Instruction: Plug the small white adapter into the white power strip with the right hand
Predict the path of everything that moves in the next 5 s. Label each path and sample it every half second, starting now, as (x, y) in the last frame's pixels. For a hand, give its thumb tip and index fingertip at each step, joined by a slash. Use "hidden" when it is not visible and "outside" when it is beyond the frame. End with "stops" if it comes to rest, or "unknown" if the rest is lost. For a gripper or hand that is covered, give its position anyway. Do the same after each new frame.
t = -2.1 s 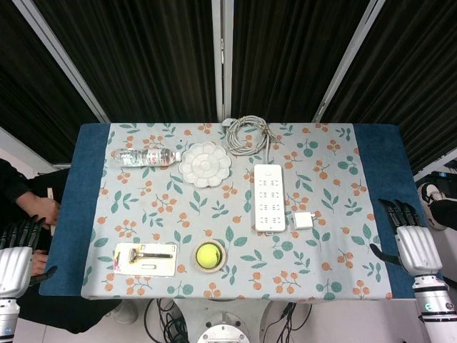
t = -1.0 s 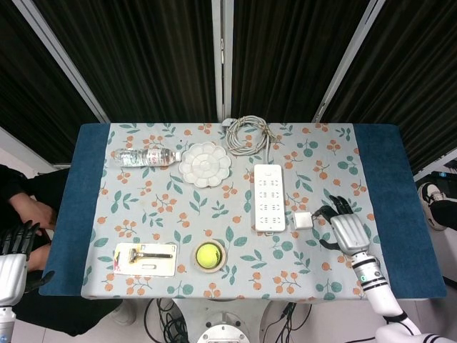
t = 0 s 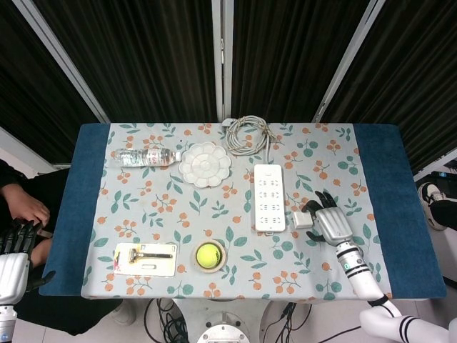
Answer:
small white adapter: (303, 219) (306, 217) (317, 217) (317, 214) (315, 212) (312, 212) (306, 211) (298, 207) (296, 209) (303, 213) (303, 211)
right robot hand: (307, 232)/(302, 211) (310, 223)/(303, 210) (321, 222)/(314, 207) (319, 221)/(310, 205) (317, 219)/(308, 204) (314, 218)/(307, 205) (308, 216)/(305, 205) (300, 213)/(300, 202) (299, 214)/(298, 203) (307, 217)/(306, 206) (311, 217)/(304, 202)
human hand: (25, 224)/(41, 225) (35, 223)/(51, 225) (34, 229)/(47, 235) (35, 229)/(49, 234) (36, 230)/(52, 234) (36, 229)/(52, 235) (37, 228)/(50, 235) (35, 227)/(49, 232) (33, 227)/(47, 231) (32, 227)/(46, 227) (31, 227)/(45, 227)

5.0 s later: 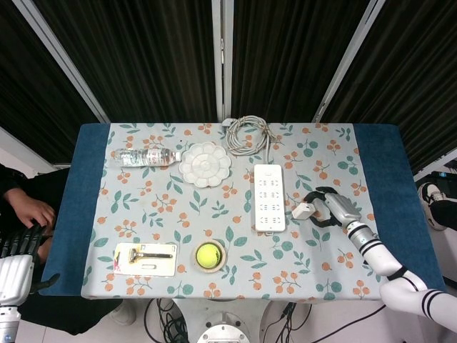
small white adapter: (303, 211) (304, 212) (304, 213) (305, 210) (308, 193) (292, 188) (280, 192) stops
right robot hand: (311, 217)/(304, 202) (310, 219)/(302, 203) (307, 219)/(302, 205) (306, 215)/(303, 203) (310, 198)/(306, 185) (294, 193)/(288, 180) (283, 197)/(276, 183) stops
human hand: (31, 227)/(45, 227) (30, 228)/(43, 227) (26, 228)/(39, 227) (21, 225)/(36, 225) (29, 224)/(44, 224) (38, 224)/(49, 228) (33, 225)/(45, 225) (34, 226)/(46, 220) (39, 226)/(50, 219) (42, 225)/(52, 216) (43, 223)/(54, 216)

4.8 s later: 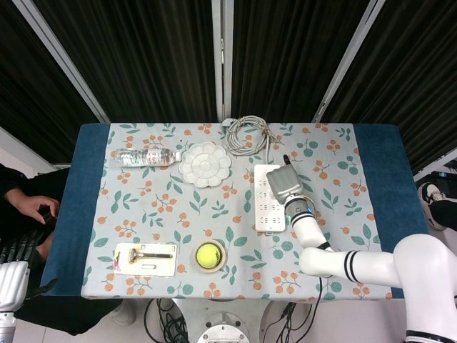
left robot hand: (58, 279)/(41, 232) (57, 280)/(41, 233) (56, 280)/(41, 233) (57, 279)/(43, 232) (59, 277)/(47, 228) (63, 277)/(51, 226) (64, 277)/(53, 226) (64, 277)/(52, 227) (64, 277)/(51, 227) (63, 277)/(51, 229) (63, 277)/(49, 229)
right robot hand: (281, 198)/(273, 183) (282, 199)/(273, 182) (284, 200)/(270, 178) (287, 201)/(273, 173) (291, 198)/(282, 175) (284, 192)/(280, 181) (276, 186)/(274, 182) (268, 184)/(266, 180) (262, 184)/(261, 180) (257, 185)/(256, 180) (253, 186)/(252, 182)
human hand: (44, 223)/(54, 215) (42, 225)/(54, 218) (42, 226)/(54, 221) (42, 226)/(54, 221) (43, 226)/(54, 222) (43, 225)/(54, 222) (43, 225)/(52, 223) (41, 226)/(52, 224) (36, 229)/(54, 226) stops

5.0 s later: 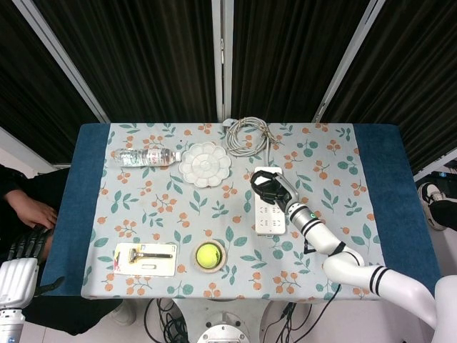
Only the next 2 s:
left robot hand: (63, 277)/(49, 229) (63, 278)/(49, 230) (63, 278)/(49, 230) (63, 277)/(50, 229) (69, 270)/(55, 221)
right robot hand: (253, 186)/(252, 182) (254, 186)/(253, 182) (256, 186)/(255, 182) (265, 182)/(264, 177) (297, 193)/(294, 189)
human hand: (36, 228)/(52, 228) (36, 228)/(52, 229) (36, 228)/(52, 228) (36, 227)/(52, 227) (20, 226)/(33, 227)

